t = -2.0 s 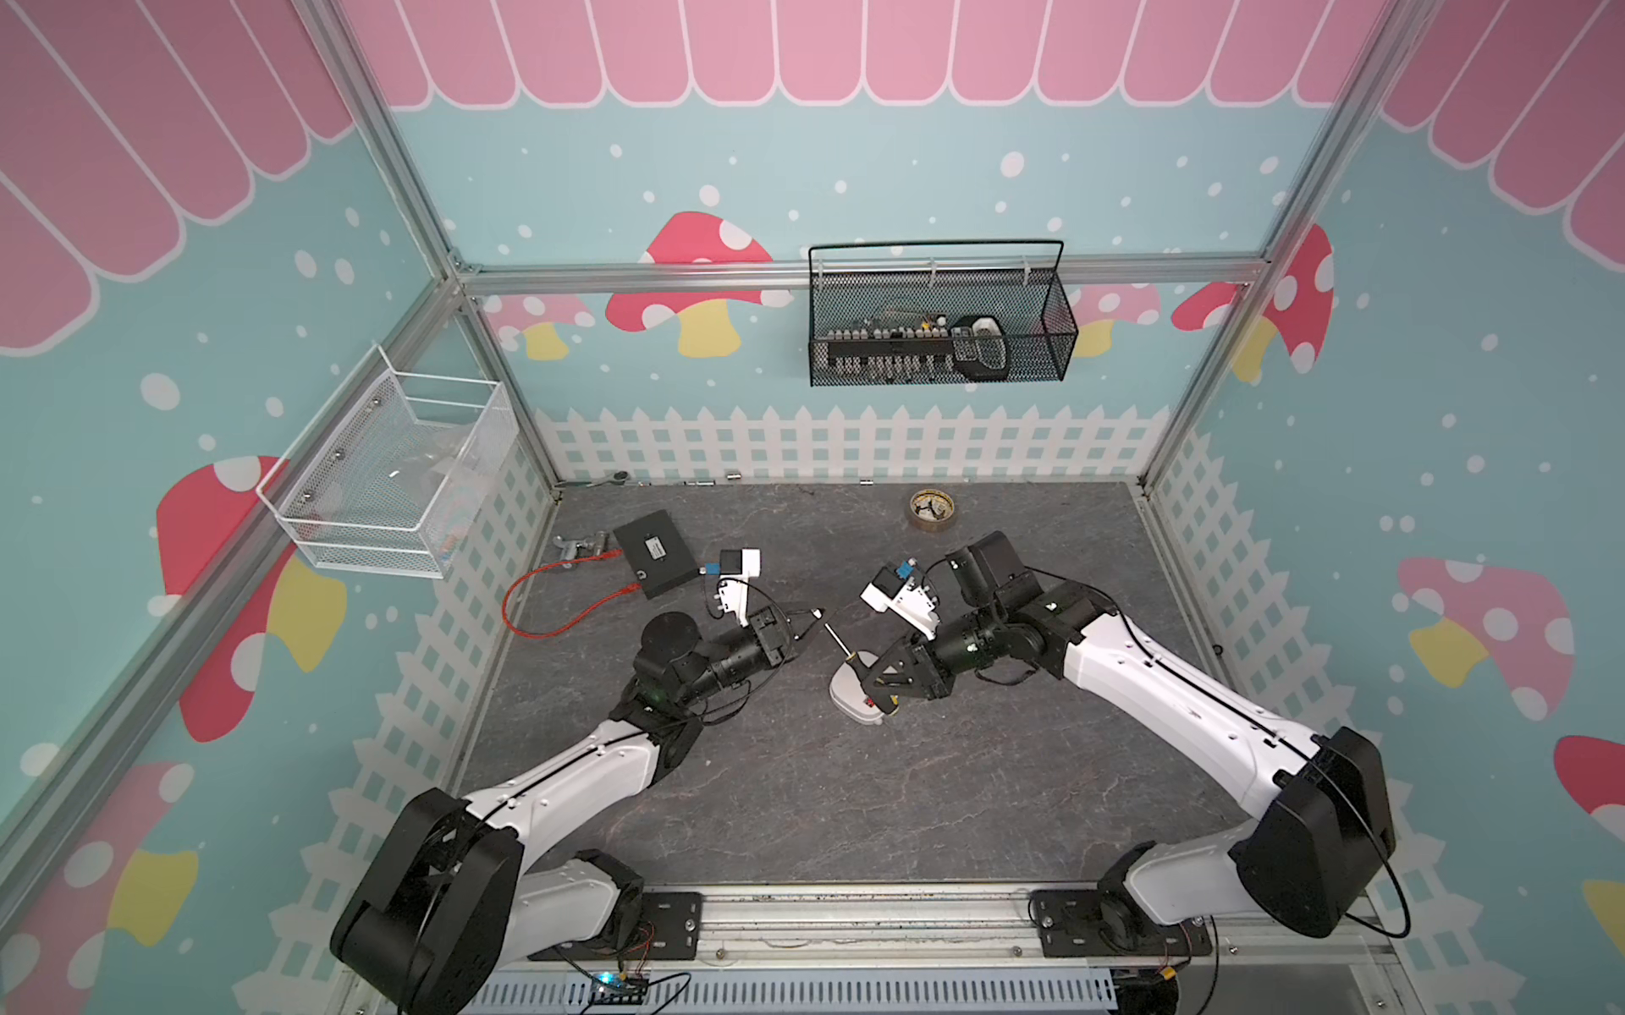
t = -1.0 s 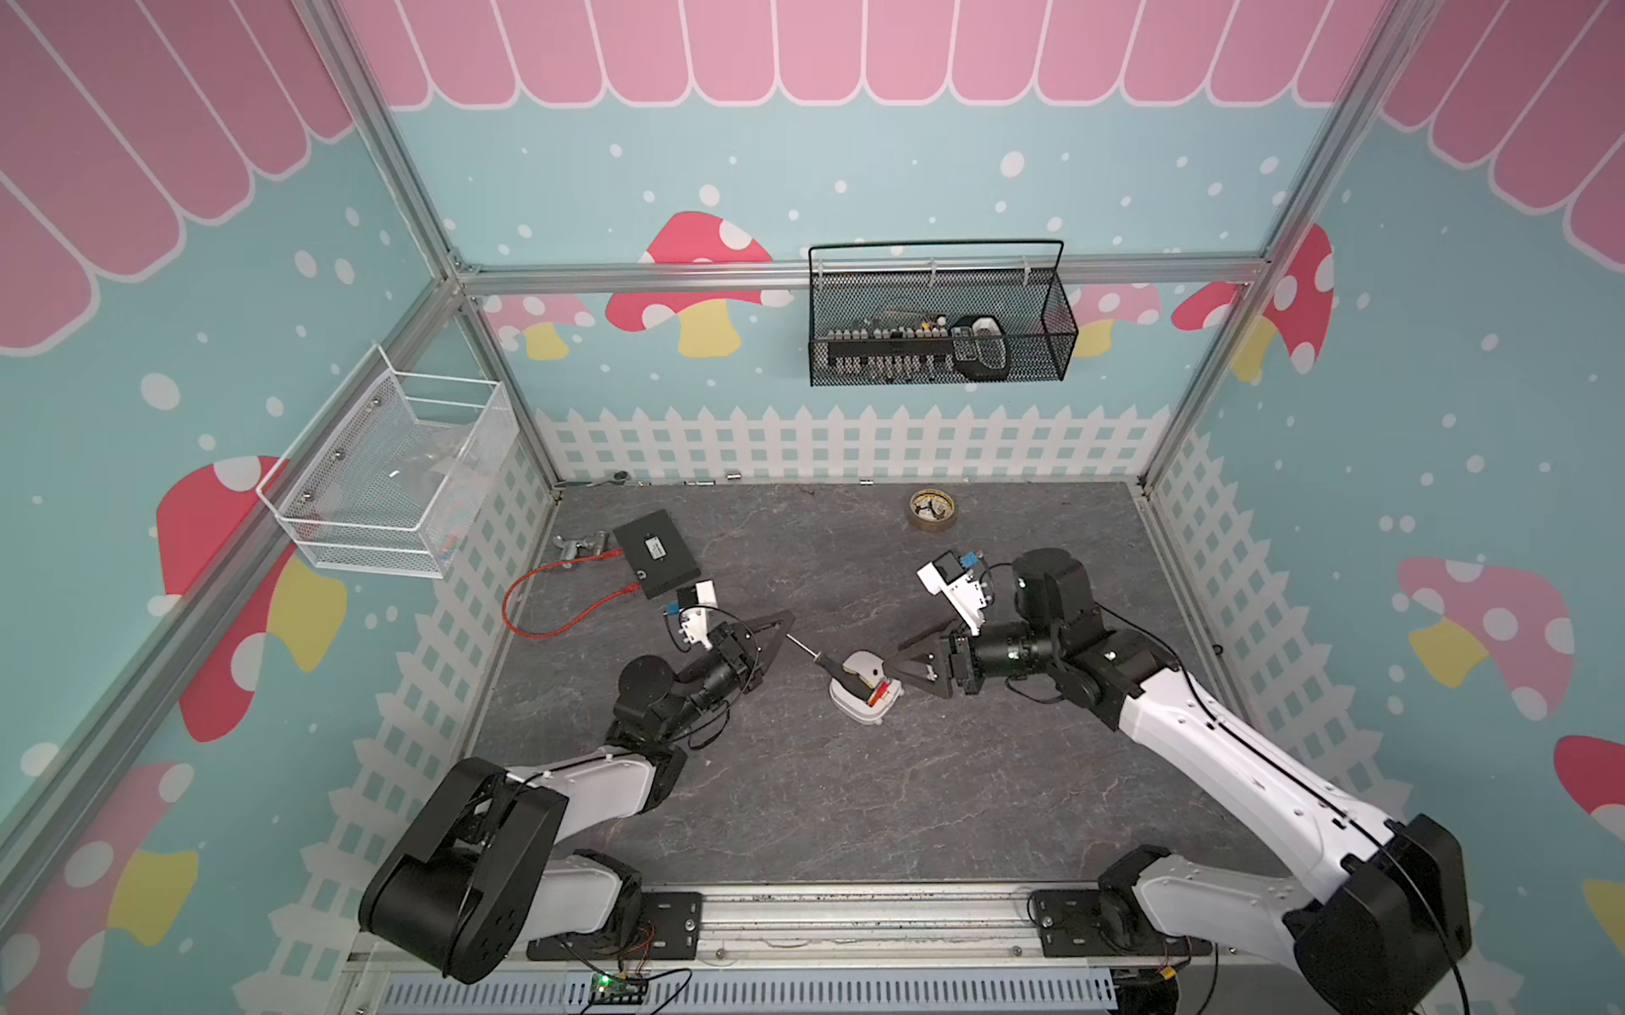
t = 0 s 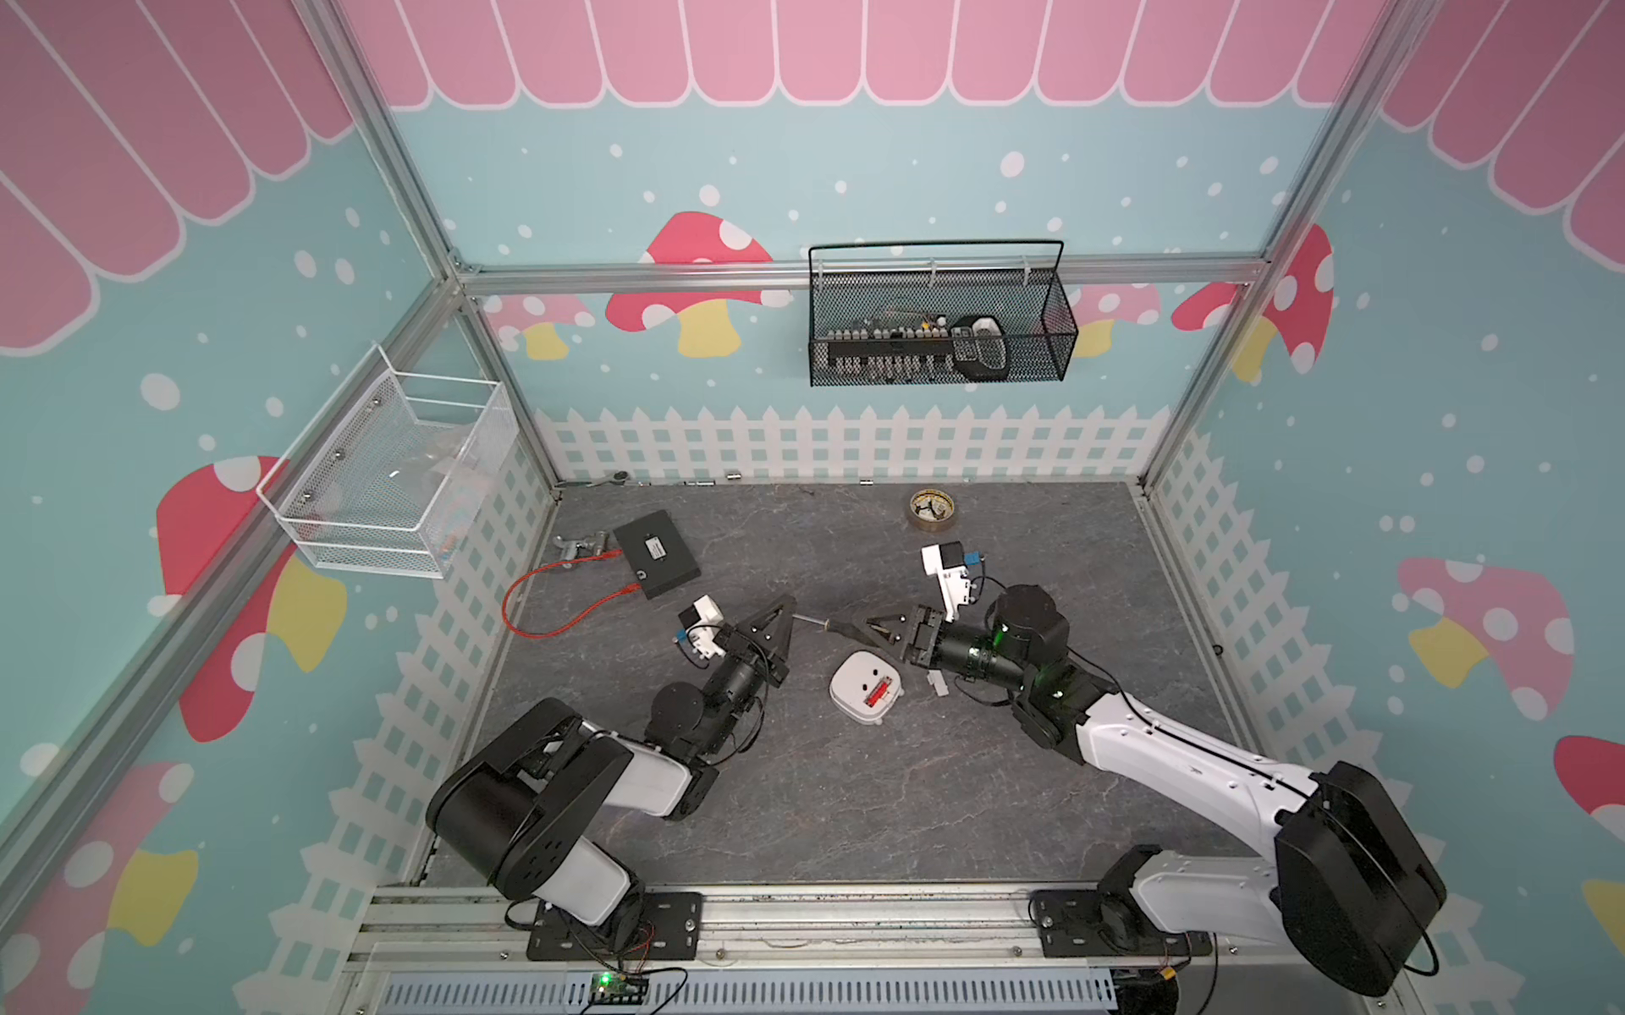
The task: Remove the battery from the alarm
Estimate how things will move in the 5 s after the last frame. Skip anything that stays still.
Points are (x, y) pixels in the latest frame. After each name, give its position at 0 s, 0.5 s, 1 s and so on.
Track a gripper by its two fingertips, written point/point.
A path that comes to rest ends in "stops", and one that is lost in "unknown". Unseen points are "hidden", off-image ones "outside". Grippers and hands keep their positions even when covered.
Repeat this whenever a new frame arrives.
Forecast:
black and yellow screwdriver: (856, 632) (858, 627) (861, 627) (863, 631) (921, 593) (983, 551) (973, 593) (962, 612) (960, 588) (960, 622) (956, 639)
robot's left gripper: (792, 600)/(792, 599) (795, 594)/(794, 593) (796, 595)/(796, 595) (801, 598)/(798, 592) (780, 556)/(782, 547) (850, 674)/(892, 668) (846, 661)/(881, 655) (825, 667)/(857, 663) stops
robot's right gripper: (854, 615)/(867, 620) (845, 615)/(853, 619) (842, 619)/(848, 621) (842, 627)/(847, 628) (912, 575)/(920, 576) (971, 550)/(983, 549) (960, 593)/(971, 589) (948, 621)/(956, 616) (954, 584)/(959, 572) (956, 635)/(960, 623) (933, 657)/(935, 646)

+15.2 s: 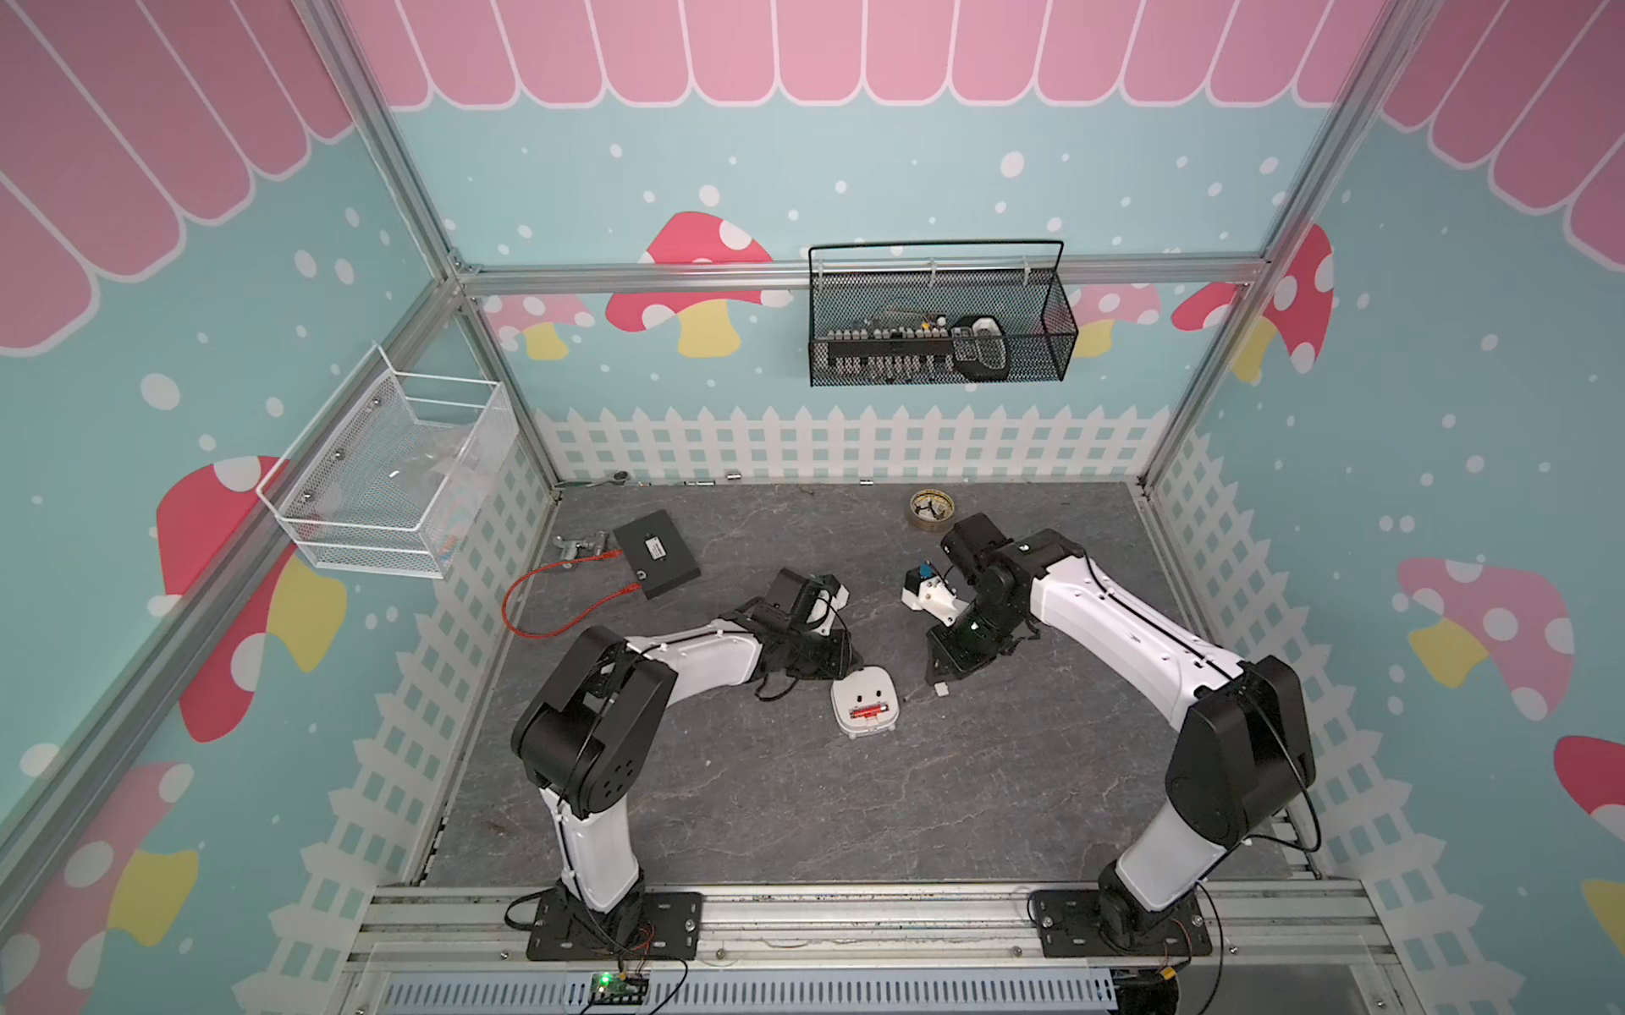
black and yellow screwdriver: (950, 660) (939, 662) (935, 667) (932, 670) (928, 674) (927, 681) stops
robot's left gripper: (855, 665)/(861, 665) (841, 672)/(868, 672) (817, 671)/(847, 669) (802, 722)/(832, 714) (820, 714)/(848, 703) (832, 715)/(855, 705) (838, 712)/(860, 703) stops

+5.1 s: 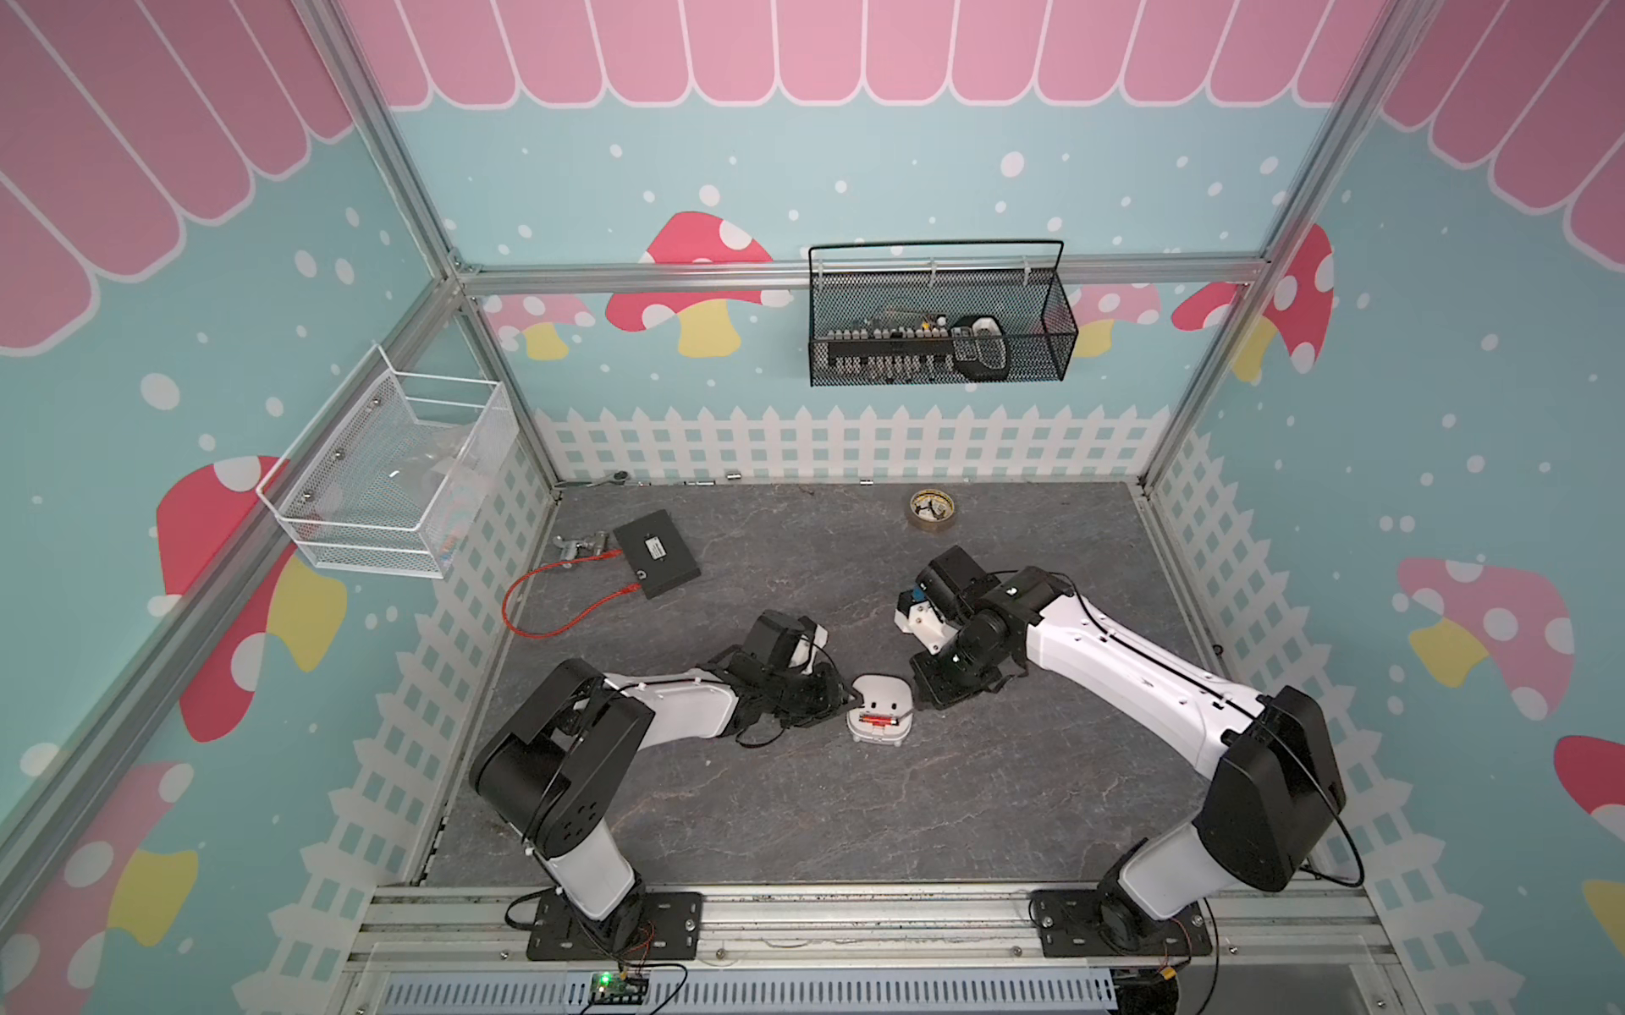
black and yellow screwdriver: (929, 690) (930, 668) (939, 652) (957, 669) (958, 682) (963, 696) (946, 703) (935, 695) (932, 694) (934, 693) (983, 684)
robot's right gripper: (917, 701)/(928, 696) (903, 640)/(913, 637) (920, 658)/(931, 656) (942, 668)/(954, 664) (941, 688)/(953, 684) (955, 712)/(967, 709) (937, 719)/(948, 715) (928, 698)/(939, 694) (919, 694)/(929, 689) (923, 695)/(934, 691) (994, 640)/(1006, 642)

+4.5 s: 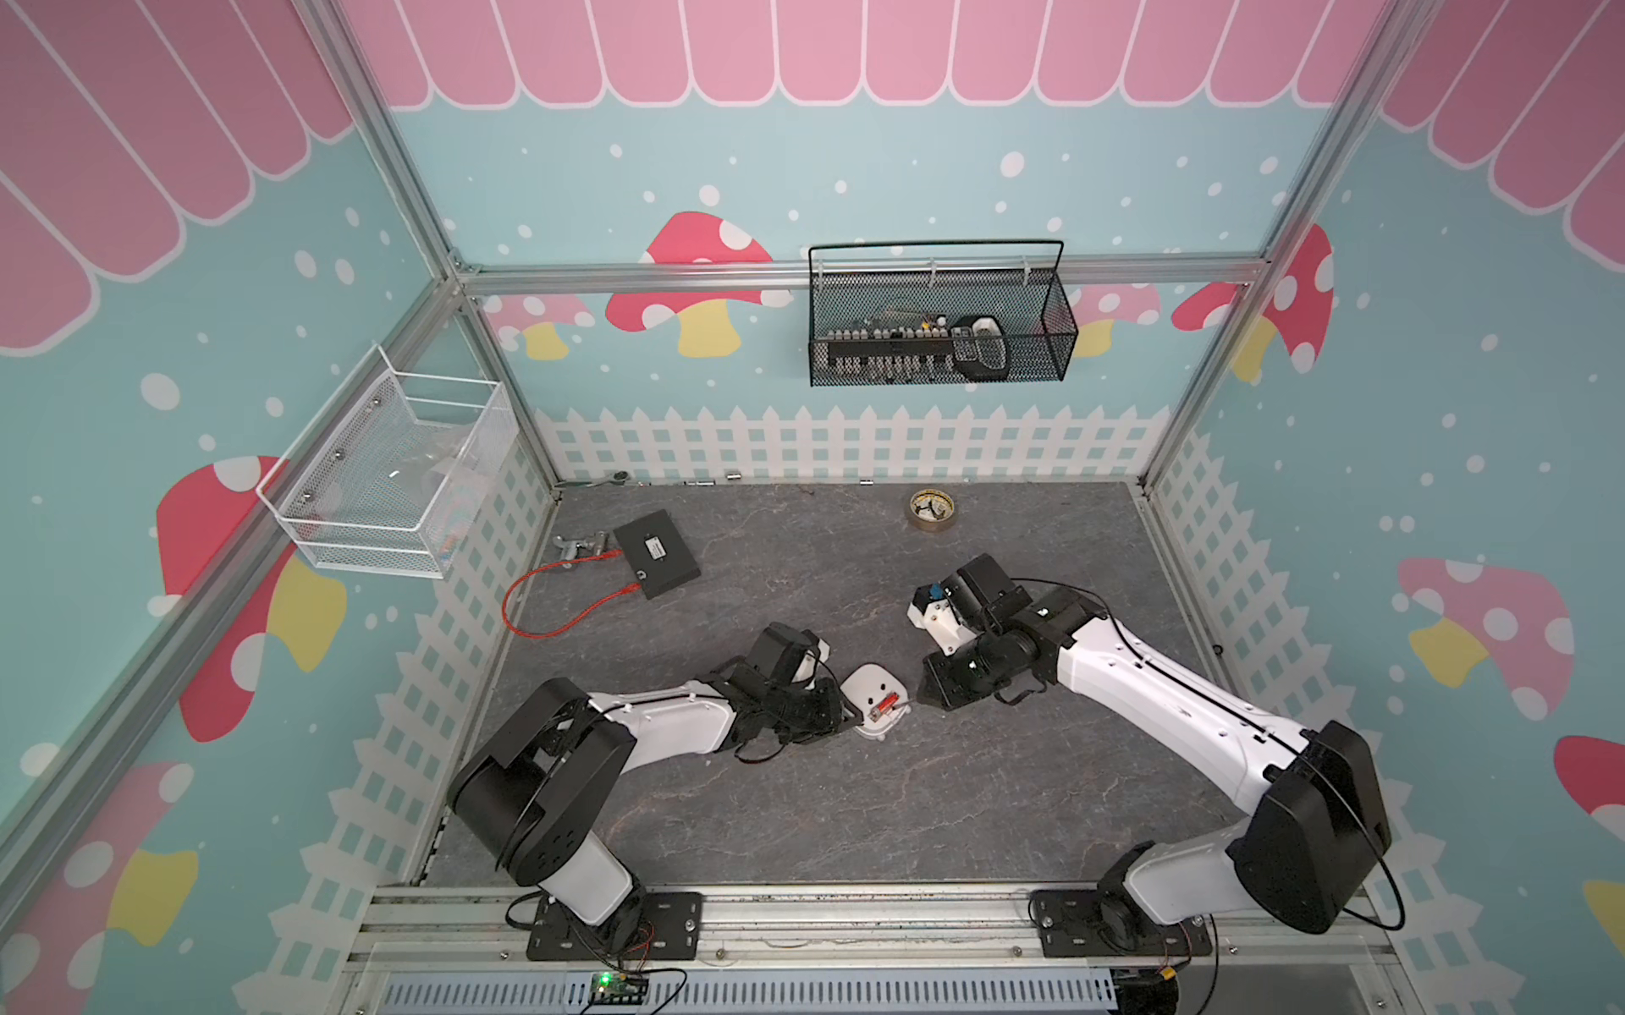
black and yellow screwdriver: (934, 693) (983, 684) (1031, 675) (1016, 688) (1000, 705) stops
robot's left gripper: (849, 724)/(862, 719) (848, 723)/(861, 718) (841, 721)/(854, 716) (842, 717)/(856, 712) (843, 716)/(857, 711) (845, 705)/(860, 700) (839, 679)/(854, 674) (837, 716)/(851, 712) (841, 724)/(855, 719) (844, 710)/(858, 706) (836, 701)/(849, 696)
robot's right gripper: (923, 695)/(934, 691) (994, 640)/(1006, 642) (1011, 669)/(1023, 673) (999, 684)/(1013, 686) (999, 723)/(1028, 724) (943, 652)/(980, 641) (924, 672)/(950, 649) (914, 676)/(933, 662) (902, 681)/(920, 668) (901, 691)/(915, 679) (913, 685)/(930, 673)

